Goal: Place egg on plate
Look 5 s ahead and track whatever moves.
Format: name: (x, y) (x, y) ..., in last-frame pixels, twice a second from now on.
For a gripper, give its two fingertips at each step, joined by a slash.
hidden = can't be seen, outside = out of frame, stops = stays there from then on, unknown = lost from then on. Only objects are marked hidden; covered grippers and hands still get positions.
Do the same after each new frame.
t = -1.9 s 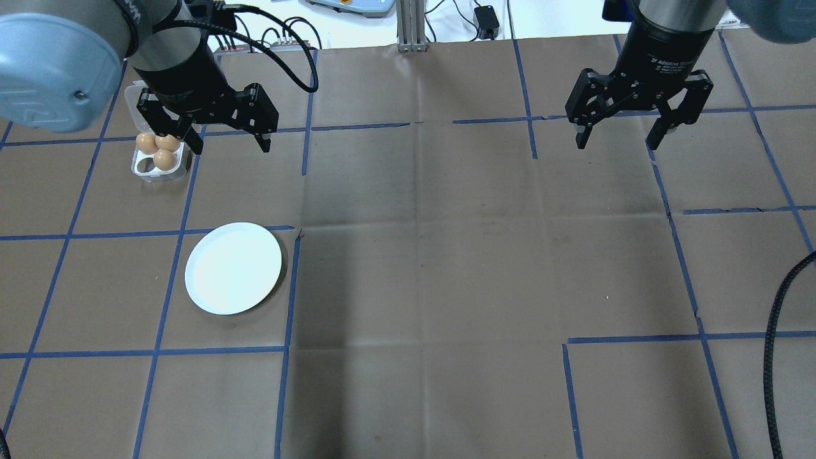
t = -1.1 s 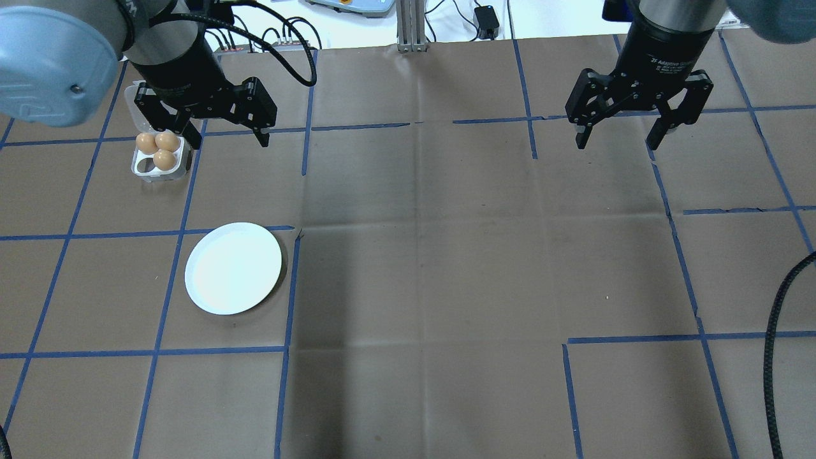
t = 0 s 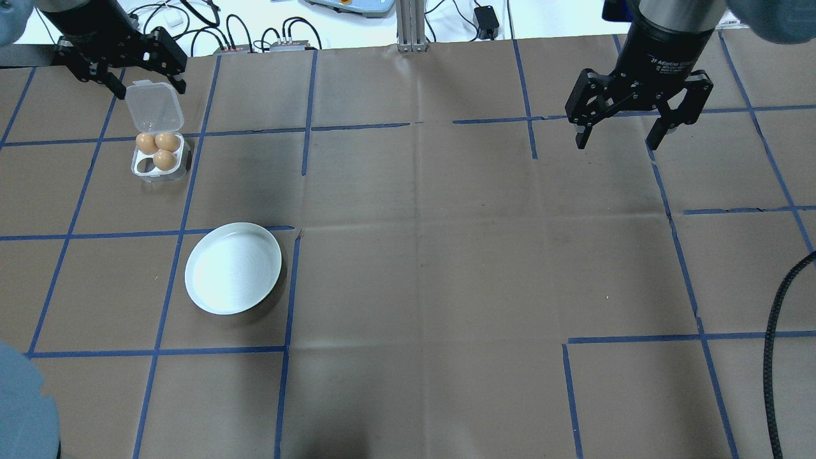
robot's left gripper: (117, 89)/(172, 85) (101, 89)/(149, 87) (121, 123)/(164, 122) (134, 151)/(175, 151) (134, 162)/(174, 161) (147, 163)/(180, 163) (151, 162)/(177, 162) (156, 160)/(172, 160) (160, 157)/(163, 157) (143, 146)/(143, 146) (174, 165)/(174, 165)

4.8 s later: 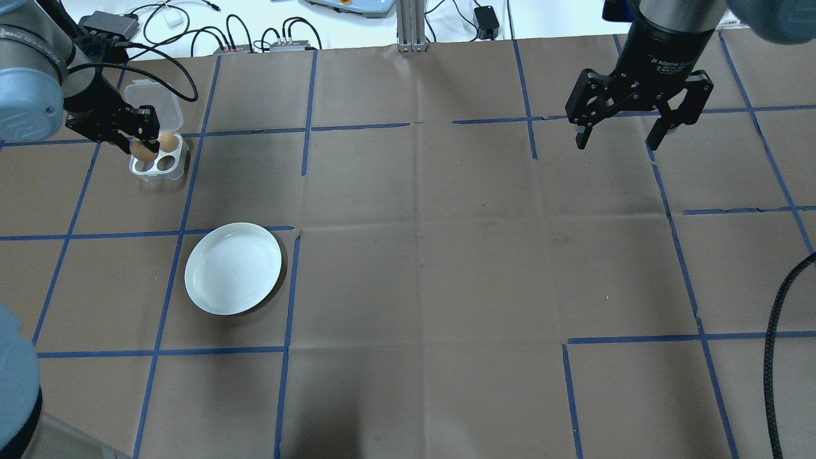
brown egg: (141, 150) (196, 209) (233, 252) (228, 248) (218, 238) stops
robot's left gripper: (148, 151)/(149, 151) (216, 210)/(217, 209) (212, 255)/(257, 251) (202, 241)/(248, 236) (170, 205)/(223, 201) (132, 159)/(184, 164) (97, 122)/(141, 134) (106, 91)/(126, 120) (110, 93)/(114, 125) (126, 111)/(128, 141) (138, 121)/(140, 150)

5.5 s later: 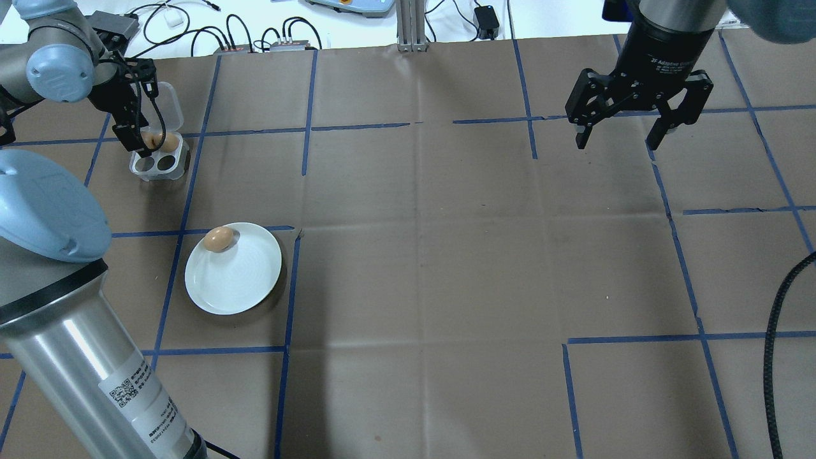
brown egg: (147, 143) (147, 143) (147, 142) (148, 141) (148, 140) (144, 139) (117, 127) (140, 147) (201, 195) (234, 232) (245, 244)
robot's left gripper: (145, 128)/(147, 155) (147, 135)/(149, 156) (146, 134)/(148, 152) (146, 137)/(148, 148) (145, 136)/(147, 146) (139, 130)/(141, 139) (115, 118)/(118, 126) (133, 138)/(142, 142) (198, 190)/(211, 190) (220, 235)/(257, 232) (213, 236)/(257, 233)

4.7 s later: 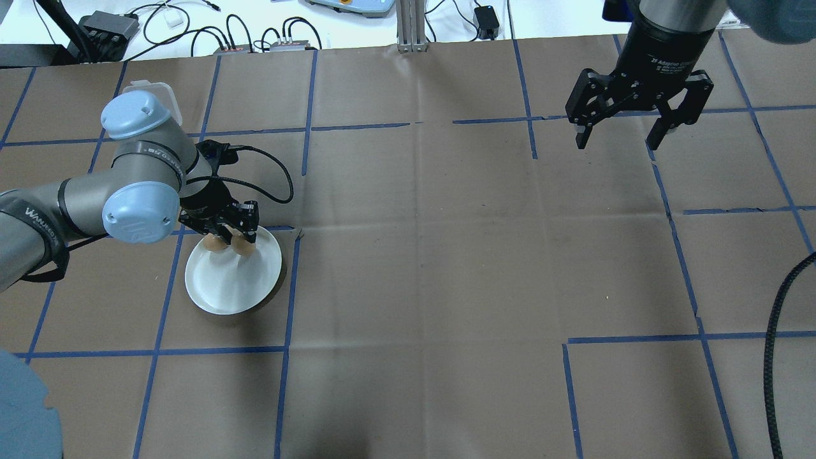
brown egg: (241, 244) (248, 243) (259, 238) stops
brown egg: hidden hidden hidden (167, 142) (167, 142) (167, 142) (167, 142) (167, 142) (164, 142) (162, 141) (152, 135)
robot's left gripper: (218, 239)/(262, 236) (207, 231)/(253, 228) (170, 181)/(221, 176) (140, 133)/(192, 124) (110, 107)/(157, 101) (120, 119)/(161, 116) (142, 138)/(180, 136) (149, 141)/(179, 139) (155, 141)/(175, 140) (161, 141)/(170, 140) (145, 133)/(155, 132)

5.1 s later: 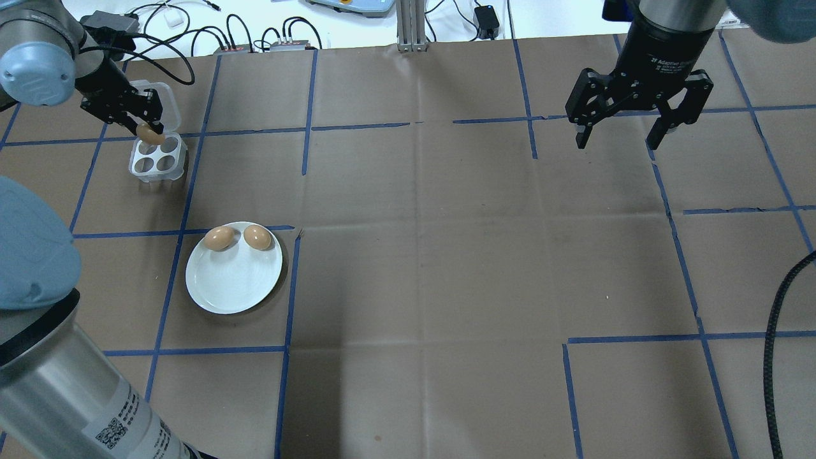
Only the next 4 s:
brown egg: (149, 134) (157, 163) (209, 212) (230, 240) stops
robot's left gripper: (140, 133)/(149, 132) (149, 160)/(159, 159) (209, 210)/(218, 209) (209, 238)/(252, 235) (202, 236)/(249, 232) (173, 216)/(227, 211) (175, 209)/(235, 199) (184, 177)/(249, 169) (197, 150)/(262, 143)

